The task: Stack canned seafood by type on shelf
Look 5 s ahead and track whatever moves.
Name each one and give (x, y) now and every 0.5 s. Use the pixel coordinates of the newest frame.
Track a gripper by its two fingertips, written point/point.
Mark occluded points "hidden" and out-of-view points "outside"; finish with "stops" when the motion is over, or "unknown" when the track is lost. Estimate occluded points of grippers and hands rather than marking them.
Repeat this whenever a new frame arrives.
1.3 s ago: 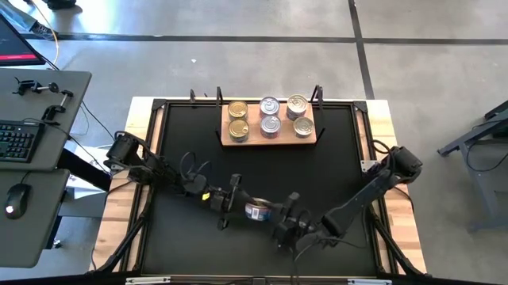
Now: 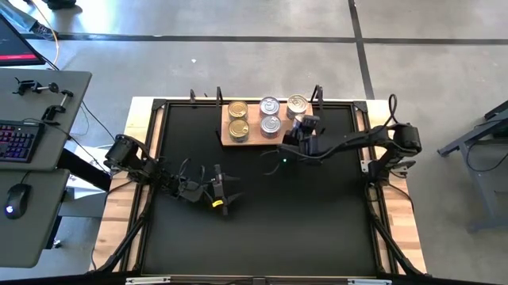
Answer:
left gripper: (241, 179)/(243, 193) (241, 179)/(243, 193) (241, 179)/(243, 193) (242, 179)/(243, 193) (242, 180)/(244, 194) (239, 175)/(242, 189) (233, 163)/(236, 175) (226, 151)/(230, 162) (210, 147)/(214, 158) (193, 141)/(194, 151) (199, 155)/(199, 164)
right gripper: (294, 121)/(311, 127) (296, 122)/(314, 127) (296, 122)/(315, 126) (294, 123)/(314, 126) (291, 123)/(312, 126) (295, 132)/(313, 134) (309, 154)/(318, 151) (322, 175)/(322, 168) (327, 184)/(325, 180) (325, 182)/(323, 179) (324, 181)/(322, 179)

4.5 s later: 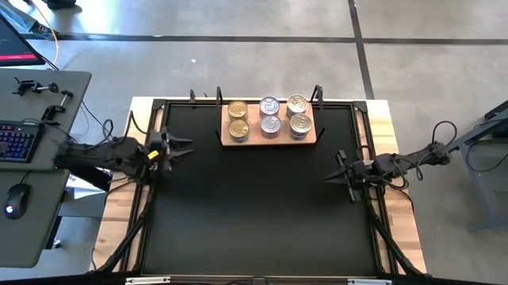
left gripper: (193, 141)/(194, 151) (199, 155)/(199, 164) stops

